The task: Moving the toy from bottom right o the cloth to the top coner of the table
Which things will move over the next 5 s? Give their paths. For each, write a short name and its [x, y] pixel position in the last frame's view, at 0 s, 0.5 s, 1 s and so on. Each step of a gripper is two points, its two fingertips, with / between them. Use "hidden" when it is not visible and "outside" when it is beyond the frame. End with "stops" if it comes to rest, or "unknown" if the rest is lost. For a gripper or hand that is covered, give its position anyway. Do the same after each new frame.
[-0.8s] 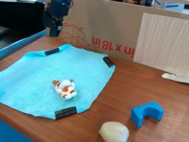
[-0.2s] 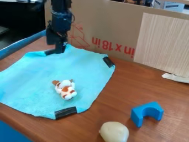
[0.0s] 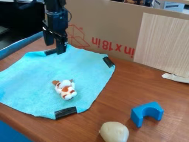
white and brown plush toy: [65, 89] [65, 89] [65, 89] [65, 89] [65, 89] [65, 89] [65, 89] [66, 88] [82, 80] [117, 74] [141, 74]
black robot gripper: [49, 45]/[61, 54] [54, 58]/[69, 66] [57, 68]/[74, 75] [56, 75]/[75, 80] [56, 82]/[76, 85] [55, 86]/[76, 89] [56, 88]/[74, 91] [60, 85]/[72, 88] [76, 76]/[86, 78] [111, 70]/[121, 72] [135, 71]/[146, 73]

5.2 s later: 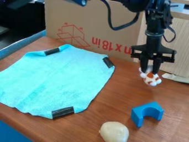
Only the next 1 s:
black robot gripper: [144, 72]/[155, 74] [140, 76]/[159, 79] [131, 64]/[154, 70]

